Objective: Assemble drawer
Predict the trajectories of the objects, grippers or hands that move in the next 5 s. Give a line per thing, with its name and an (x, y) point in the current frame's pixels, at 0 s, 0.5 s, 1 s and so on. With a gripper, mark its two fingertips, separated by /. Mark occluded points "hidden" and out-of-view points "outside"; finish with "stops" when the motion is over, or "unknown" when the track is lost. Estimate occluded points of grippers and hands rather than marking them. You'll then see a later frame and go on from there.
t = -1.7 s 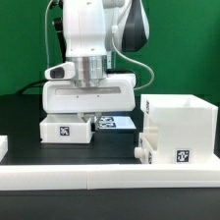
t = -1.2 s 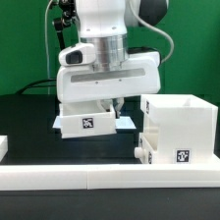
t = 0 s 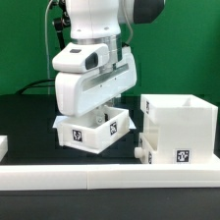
white drawer with knob: (93, 129) (99, 129) (103, 128) (108, 127) (113, 130) (117, 132) (121, 132) (124, 131) (128, 132) stops
gripper: (104, 122)/(105, 121) (96, 123)/(96, 122) (94, 123)/(94, 123) (98, 123)/(98, 123) (100, 127)/(100, 126) (104, 130)/(104, 129) (107, 128)/(107, 128) (110, 128)/(110, 127) (113, 128)/(113, 128) (115, 129)/(115, 128) (115, 129)/(115, 128)

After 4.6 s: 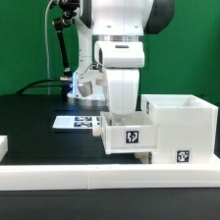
white drawer with knob: (129, 132) (129, 132) (129, 133) (133, 132) (138, 132) stops
gripper: (115, 129)/(115, 128) (115, 129)/(115, 128) (114, 129)/(114, 128) (119, 129)/(119, 128) (124, 129)/(123, 128) (126, 131)/(123, 125) (124, 116)/(119, 107) (101, 112)/(97, 102) (83, 124)/(80, 112) (87, 137)/(85, 123) (107, 138)/(105, 123)

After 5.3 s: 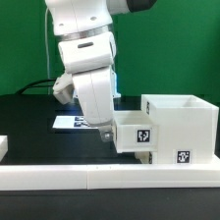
white drawer with knob: (139, 131) (145, 131) (151, 130) (160, 130) (166, 130) (168, 130) (168, 130) (170, 129) (169, 129) (169, 130) (172, 130)
gripper: (107, 138)/(105, 123) (114, 140)/(111, 125) (122, 139)/(118, 124) (131, 139)/(125, 124) (135, 140)/(128, 124) (139, 141)/(130, 126) (138, 141)/(130, 126) (141, 141)/(131, 127) (139, 141)/(132, 127) (143, 133)/(135, 117) (145, 133)/(138, 118)

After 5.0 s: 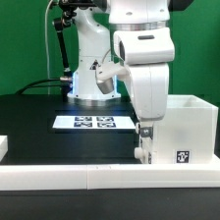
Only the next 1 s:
gripper: (145, 133)/(138, 118) (144, 135)/(137, 119) (114, 130)/(107, 116)

